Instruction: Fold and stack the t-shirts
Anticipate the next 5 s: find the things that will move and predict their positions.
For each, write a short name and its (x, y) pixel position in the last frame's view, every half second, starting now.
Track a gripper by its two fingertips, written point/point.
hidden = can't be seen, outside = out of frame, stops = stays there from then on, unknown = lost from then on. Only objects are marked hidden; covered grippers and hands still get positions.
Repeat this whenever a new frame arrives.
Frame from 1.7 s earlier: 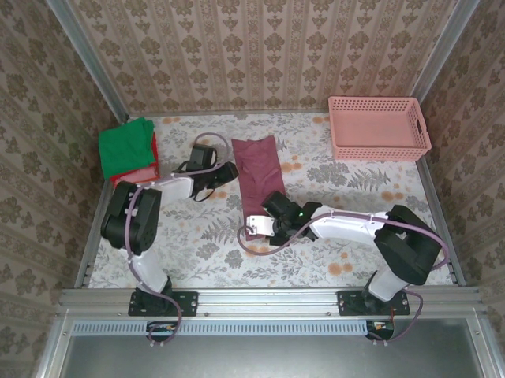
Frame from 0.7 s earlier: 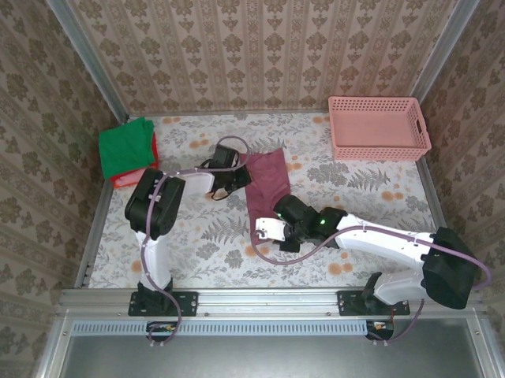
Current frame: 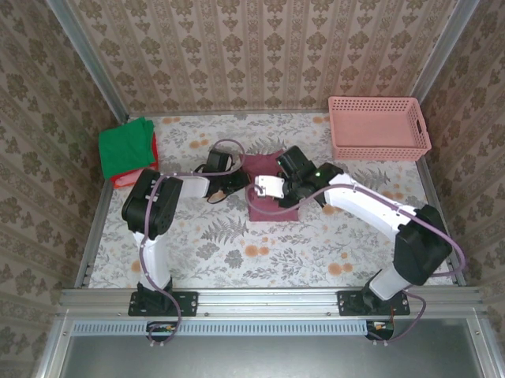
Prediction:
maroon t-shirt: (271, 187) (270, 185) (269, 183) (267, 180) (267, 177) (267, 176) (267, 176) (271, 179) (271, 193) (271, 193) (268, 190)
robot's left gripper: (247, 182)/(247, 182) (247, 182)/(248, 182) (248, 182)/(248, 182) (247, 182)/(247, 182) (248, 182)/(248, 182) (244, 182)/(246, 181) (228, 184)/(241, 175) (248, 180)/(252, 178) (246, 190)/(256, 185) (251, 178)/(257, 176) (251, 171)/(251, 171)
robot's right gripper: (275, 196)/(275, 195) (269, 172)/(269, 172) (266, 164)/(266, 164) (263, 157)/(263, 156) (261, 156)/(261, 155) (260, 153)/(273, 135) (280, 144)/(296, 142) (282, 170)/(285, 171) (280, 174)/(295, 175) (286, 173)/(291, 173) (287, 169)/(287, 169)

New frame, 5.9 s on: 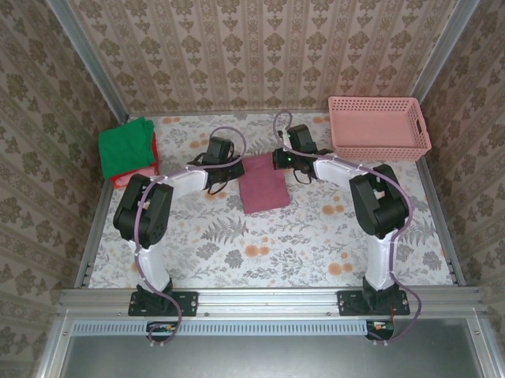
maroon t-shirt: (263, 184) (260, 183) (260, 183) (261, 183) (262, 183) (262, 183) (253, 185) (228, 175) (194, 156) (159, 137) (137, 131)
robot's left gripper: (240, 168)/(240, 168) (236, 172)/(238, 171) (224, 180)/(243, 171) (235, 185)/(250, 178) (243, 187)/(254, 180) (248, 186)/(254, 181) (248, 184)/(249, 184) (217, 175)/(219, 175) (178, 152)/(180, 152) (152, 129)/(154, 129) (124, 122)/(126, 122)
robot's right gripper: (275, 157)/(276, 157) (268, 157)/(278, 156) (271, 166)/(289, 167) (271, 176)/(279, 178) (269, 177)/(274, 178) (265, 178)/(269, 179) (260, 178)/(275, 180) (247, 188)/(267, 177) (229, 196)/(246, 178) stops

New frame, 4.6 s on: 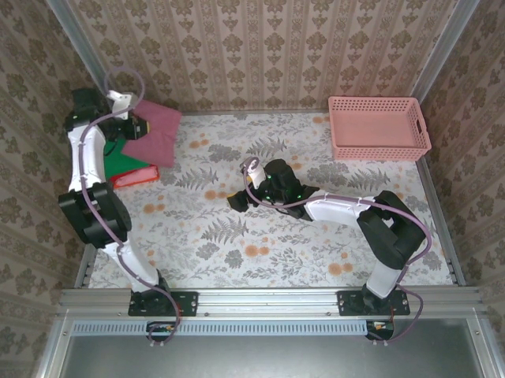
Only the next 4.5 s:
maroon t-shirt: (152, 133) (133, 130) (125, 132) (125, 137) (124, 142) stops
robot's left gripper: (146, 127)/(148, 127) (122, 123)/(124, 123) (117, 130)/(118, 129) (117, 138)/(121, 137) (108, 140)/(131, 134) (107, 127)/(134, 122) (118, 141)/(141, 135) (118, 131)/(143, 126) (156, 167)/(184, 168) (153, 189)/(181, 189)
robot's right gripper: (228, 196)/(245, 178) (226, 194)/(243, 176) (224, 198)/(241, 181) (224, 198)/(241, 181) (224, 198)/(241, 182) (223, 200)/(240, 183) (223, 200)/(240, 183) (225, 196)/(244, 180) (278, 174)/(304, 163) (342, 182)/(371, 182)

